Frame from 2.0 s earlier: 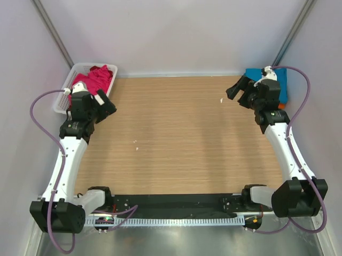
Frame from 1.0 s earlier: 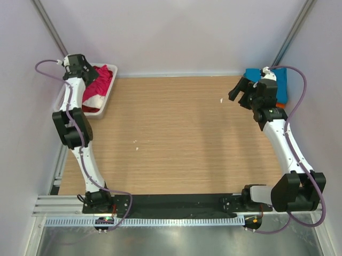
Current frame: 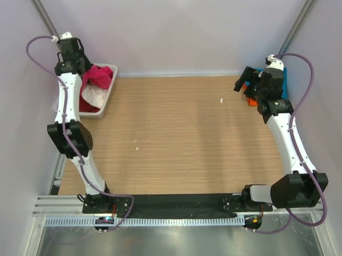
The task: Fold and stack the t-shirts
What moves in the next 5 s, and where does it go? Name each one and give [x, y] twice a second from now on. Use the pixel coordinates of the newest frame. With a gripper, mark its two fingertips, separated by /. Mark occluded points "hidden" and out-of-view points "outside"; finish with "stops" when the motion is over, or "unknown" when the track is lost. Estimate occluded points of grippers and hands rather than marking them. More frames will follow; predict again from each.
pink t-shirt: [95, 79] [162, 89] [182, 132] [186, 142] [186, 142] [187, 141] [187, 119] [153, 96] [167, 117] [179, 133] [179, 133]
robot's left gripper: [88, 66]/[88, 66] [149, 59]/[149, 59] [166, 117]/[184, 122] [137, 124]/[154, 122] [151, 127]/[166, 126] [160, 131]/[176, 133] [162, 117]/[162, 117] [132, 90]/[132, 90] [144, 137]/[163, 145] [117, 133]/[134, 129] [122, 132]/[136, 128]
robot's right gripper: [237, 83]/[255, 90] [239, 87]/[258, 94] [236, 100]/[255, 108] [205, 127]/[222, 132] [199, 138]/[208, 141] [198, 133]/[198, 133] [204, 93]/[204, 93] [205, 71]/[205, 71] [217, 105]/[217, 105] [218, 111]/[218, 111] [221, 120]/[221, 120]

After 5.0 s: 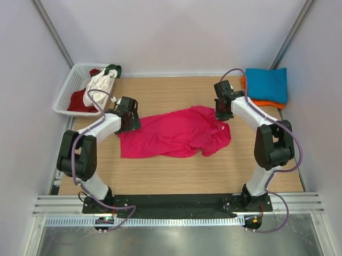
pink t-shirt: [179, 133] [179, 133] [176, 134] [174, 135] [174, 135] [174, 135] [174, 135] [173, 137] [171, 146] stops
robot's left gripper: [122, 132]/[136, 128] [130, 133]/[130, 133] [121, 140]/[123, 140] [108, 143]/[124, 134] [113, 120]/[124, 114] [113, 122]/[123, 117] [115, 124]/[119, 121] [118, 122]/[118, 122] [112, 125]/[112, 125] stops
robot's right gripper: [221, 120]/[221, 120] [221, 114]/[221, 114] [225, 112]/[225, 112] [225, 116]/[225, 116] [223, 117]/[223, 117] [224, 117]/[224, 117] [224, 116]/[224, 116] [221, 139]/[221, 139] [214, 139]/[229, 143] [215, 122]/[227, 128] [211, 130]/[219, 135]

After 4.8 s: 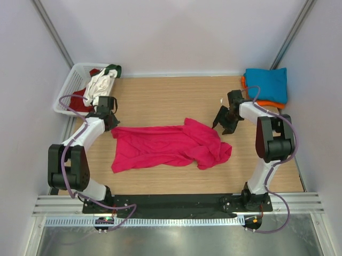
pink t-shirt: [171, 146] [170, 144] [172, 99] [171, 70] [172, 67] [173, 73] [173, 82] [172, 107] [174, 131] [176, 128] [177, 122]
robot's left gripper: [112, 126]/[112, 126] [112, 124]/[112, 124] [101, 69]/[101, 69] [86, 36]/[86, 36] [86, 36]/[86, 36] [76, 34]/[76, 34] [63, 50]/[63, 50] [43, 74]/[43, 74] [91, 78]/[91, 78] [116, 85]/[116, 85] [119, 80]/[119, 80]
robot's right gripper: [213, 128]/[222, 134] [214, 131]/[214, 131] [225, 51]/[225, 51] [238, 23]/[238, 23] [248, 12]/[248, 12] [254, 16]/[254, 16] [270, 30]/[270, 30] [297, 58]/[297, 58] [254, 69]/[254, 69] [225, 81]/[225, 81] [220, 76]/[220, 76]

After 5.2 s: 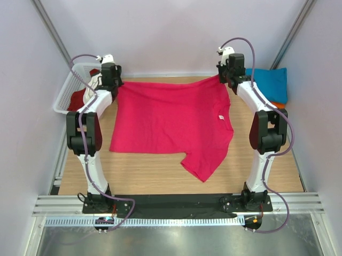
pink t-shirt: [176, 121] [176, 120] [176, 123] [177, 127] [177, 132] stops
robot's left gripper: [116, 80]/[116, 80] [114, 80]/[114, 80] [118, 89]/[118, 89] [115, 95]/[115, 95] [117, 106]/[117, 106] [107, 100]/[122, 98] [137, 99]/[152, 96] [141, 108]/[155, 104] [142, 107]/[156, 103] [143, 106]/[157, 102] [144, 109]/[157, 105]
robot's right gripper: [221, 75]/[221, 75] [224, 75]/[224, 75] [225, 81]/[225, 81] [226, 93]/[226, 93] [226, 105]/[226, 105] [218, 101]/[234, 100] [212, 103]/[224, 106] [214, 105]/[222, 108] [217, 107]/[218, 107] [217, 105]/[217, 105] [216, 119]/[216, 119]

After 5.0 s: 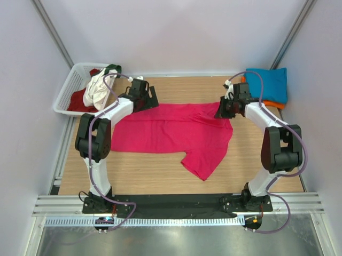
robot's left gripper: [144, 109]/[157, 105] [145, 109]/[159, 105] [182, 102]/[197, 104] [190, 114]/[203, 118] [193, 116]/[204, 120] [196, 119]/[202, 121] [199, 120]/[199, 120] [194, 122]/[195, 122] [184, 132]/[193, 136] [195, 105]/[206, 107] [201, 128]/[210, 131]
robot's right gripper: [215, 117]/[215, 117] [213, 131]/[226, 132] [216, 109]/[230, 115] [234, 112]/[247, 121] [226, 109]/[233, 114] [217, 105]/[218, 106] [211, 111]/[212, 111] stops

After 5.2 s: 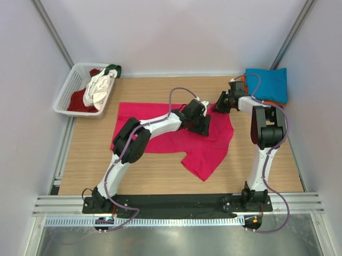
robot's left gripper: [200, 133]/[209, 135] [195, 137]/[204, 141] [212, 119]/[222, 123] [211, 134]/[220, 138] [207, 143]/[214, 148] [193, 120]/[204, 123] [127, 102]/[138, 97] [125, 110]/[134, 106] [120, 122]/[130, 119] [121, 108]/[130, 105] [128, 110]/[133, 108]
robot's right gripper: [212, 110]/[214, 110] [213, 109]/[214, 110] [213, 109]/[214, 110] [213, 109]/[214, 110] [212, 108]/[214, 109] [212, 107]/[215, 109] [194, 101]/[204, 103] [197, 112]/[207, 116] [198, 116]/[208, 120] [202, 113]/[212, 117] [208, 111]/[217, 114]

